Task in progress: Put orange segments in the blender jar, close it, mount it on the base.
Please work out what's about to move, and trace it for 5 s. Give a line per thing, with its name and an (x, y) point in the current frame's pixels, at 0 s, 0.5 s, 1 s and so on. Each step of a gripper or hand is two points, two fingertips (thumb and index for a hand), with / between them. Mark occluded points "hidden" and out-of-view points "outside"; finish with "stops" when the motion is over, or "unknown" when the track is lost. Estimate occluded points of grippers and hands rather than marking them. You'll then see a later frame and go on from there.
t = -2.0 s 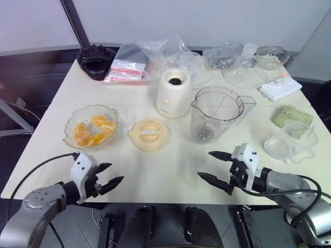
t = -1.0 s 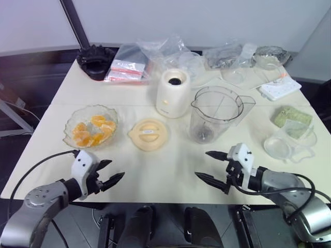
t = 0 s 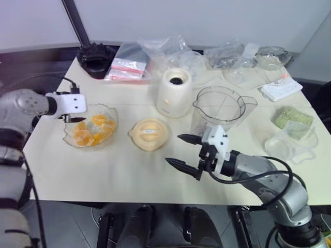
left gripper: (85, 105)/(86, 119) (94, 115)/(93, 128) (98, 116)/(97, 128) (100, 117)/(99, 126) (99, 118)/(98, 124) (96, 115)/(95, 123) (98, 116)/(97, 126) (100, 116)/(98, 129) (100, 118)/(99, 130) (98, 119)/(99, 131) (96, 120)/(97, 130)
right gripper: (177, 136)/(165, 159) (177, 136)/(162, 157) (182, 136)/(167, 157) (184, 136)/(168, 157) (185, 136)/(169, 156) (186, 135)/(169, 155) (187, 136)/(171, 156) (188, 137)/(172, 156) stops

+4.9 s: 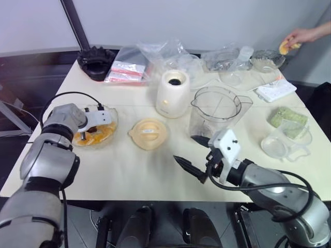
orange segment: hidden hidden hidden (90, 81) (180, 77) (228, 90) (211, 117) (201, 133) (203, 134) (202, 134) (200, 133)
translucent measuring cup: (288, 140) (288, 140) (288, 141) (291, 142) (289, 141) (288, 140) (287, 138) (287, 138) (289, 139) (288, 137) (285, 133)
clump of orange pieces: (287, 47) (272, 59) (269, 62) (271, 63) (270, 62) (269, 61) (267, 60) (266, 60) (268, 62) (267, 61) (262, 59)
left gripper: (96, 120)/(97, 130) (96, 121)/(97, 129) (94, 107)/(95, 115) (92, 80)/(95, 87) (178, 75)/(183, 85) (224, 80)/(229, 92) (203, 70)/(209, 92) (182, 92)/(186, 119) (173, 125)/(176, 151) stops
right gripper: (190, 136)/(173, 156) (189, 136)/(172, 155) (198, 139)/(181, 157) (213, 139)/(195, 157) (245, 132)/(221, 144) (266, 131)/(238, 139) (283, 142)/(254, 144) (304, 149)/(277, 146) (314, 149)/(295, 147) (310, 150)/(296, 151) (302, 145)/(292, 146)
human hand: (284, 41)/(287, 47) (274, 51)/(272, 57) outside outside outside outside outside outside outside outside (270, 49)/(269, 54)

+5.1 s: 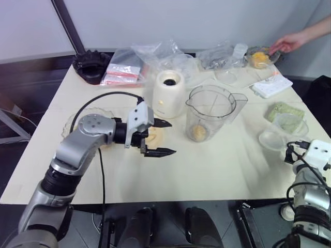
translucent measuring cup: (284, 132) (286, 134) (292, 105) (270, 70) (251, 66) (243, 72) (241, 76) (241, 73) (242, 67) (304, 54) (311, 112)
clump of orange pieces: (261, 58) (261, 60) (260, 58) (262, 57) (259, 56) (258, 56) (258, 56) (258, 56) (258, 56) (263, 57) (252, 55)
left gripper: (172, 126)/(176, 151) (166, 126)/(171, 151) (158, 105)/(163, 130) (154, 103)/(160, 127) (154, 104)/(161, 128) (155, 105)/(161, 129) (156, 106)/(162, 130) (157, 107)/(163, 131) (157, 106)/(163, 130) (161, 103)/(169, 127) (172, 105)/(179, 128)
right gripper: (300, 144)/(291, 145) (301, 144)/(295, 145) (309, 117)/(303, 118) (294, 75)/(288, 76) (278, 55)/(273, 58) (270, 51)/(266, 55) (265, 48)/(261, 53) (265, 46)/(262, 51) (268, 43)/(264, 49) (322, 75)/(315, 78) (327, 126)/(321, 127)
human hand: (270, 49)/(269, 54) (311, 80)/(313, 86) (313, 84)/(317, 89) outside outside outside outside outside outside outside outside

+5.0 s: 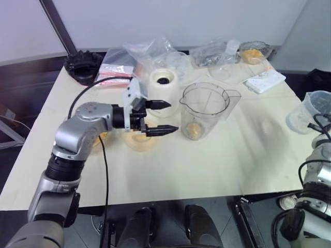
orange segment: (194, 130) (195, 131) (195, 130) (196, 130) (200, 131) (202, 132) stops
clear blender jar: (204, 111) (206, 111) (205, 111) (206, 111) (210, 112) (214, 113) (214, 113) (214, 113) stops
peach-colored blender lid: (141, 135) (142, 135) (141, 135) (142, 135) (146, 134) (148, 134) (148, 134) (159, 127) (185, 111) (211, 95) (225, 97)
translucent measuring cup: (311, 112) (289, 127) (285, 128) (285, 128) (290, 131) (293, 134) stops
clump of orange pieces: (252, 55) (254, 56) (253, 56) (255, 56) (260, 58) (264, 60) (263, 61) (264, 61) (265, 60) stops
left gripper: (172, 105)/(179, 128) (171, 106)/(179, 129) (170, 108)/(178, 130) (162, 108)/(169, 130) (149, 112)/(155, 132) (148, 121)/(152, 137) (149, 125)/(151, 136) (160, 121)/(161, 128) (185, 105)/(186, 112) (210, 88)/(212, 96) (225, 89)/(226, 98)
right gripper: (327, 126)/(321, 127) (304, 138)/(298, 139) (305, 139)/(291, 141) (312, 143)/(285, 143) (317, 139)/(282, 137) (306, 126)/(268, 131) (282, 127)/(250, 133) (279, 126)/(248, 131) (282, 127)/(251, 131) (285, 128)/(254, 130) (285, 126)/(254, 129)

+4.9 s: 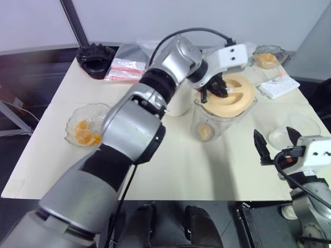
orange segment: (205, 132) (204, 133) (203, 133) (200, 133) stops
clear blender jar: (217, 113) (216, 114) (214, 114) (211, 113) stops
peach-colored blender lid: (226, 95) (219, 104) (216, 104) (213, 105) (211, 104) (211, 103) (210, 104) (210, 106) stops
translucent measuring cup: (295, 134) (295, 134) (293, 134) (290, 132) (289, 132) (288, 132) stops
clump of orange pieces: (266, 59) (266, 61) (263, 62) (260, 62) (258, 62) (257, 63) stops
left gripper: (226, 87)/(228, 96) (219, 96)/(220, 105) (217, 97)/(218, 106) (213, 98)/(214, 107) (212, 97)/(213, 106) (212, 96)/(213, 104) (211, 97)/(213, 105) (211, 99)/(212, 107) (211, 99)/(212, 107) (212, 99)/(213, 107) (213, 97)/(215, 107)
right gripper: (286, 127)/(254, 129) (282, 125)/(251, 127) (252, 120)/(229, 123) (239, 119)/(230, 120) (233, 118)/(228, 119) (232, 116)/(227, 118) (234, 116)/(223, 120) (241, 117)/(223, 121) (238, 112)/(224, 118) (235, 113)/(226, 117) (234, 114)/(227, 118)

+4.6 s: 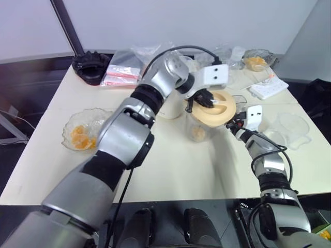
orange segment: (198, 133) (198, 134) (199, 134) (199, 134) (201, 132) (201, 131) (200, 130) (200, 129) (201, 127) (214, 74) (180, 55)
clear blender jar: (209, 114) (210, 114) (210, 114) (211, 113) (212, 110) (213, 110) (212, 109) (212, 108) (210, 106) (224, 48) (187, 28)
peach-colored blender lid: (212, 107) (212, 106) (213, 105) (213, 104) (215, 101) (216, 100) (215, 99) (215, 97) (213, 94) (229, 22) (189, 1)
folded green cloth: hidden hidden hidden hidden hidden hidden hidden (321, 102) (326, 135) hidden (328, 121)
clump of orange pieces: (255, 63) (256, 64) (256, 65) (257, 64) (260, 58) (261, 57) (260, 56) (259, 56) (260, 57) hidden hidden
left gripper: (213, 99)/(214, 107) (213, 97)/(216, 107) (214, 94)/(218, 106) (213, 88)/(220, 105) (210, 75)/(219, 93) (218, 39)/(231, 58) (187, 53)/(200, 66) (175, 63)/(189, 74) (136, 96)/(143, 113) (129, 100)/(138, 117) (104, 94)/(117, 109)
right gripper: (234, 114)/(227, 117) (234, 114)/(227, 118) (234, 114)/(227, 118) (234, 114)/(227, 118) (235, 112)/(228, 116) (233, 119)/(226, 125) (232, 117)/(225, 121) (235, 109)/(229, 113) (235, 106)/(229, 110) (254, 44)/(248, 49) (220, 18)/(214, 23)

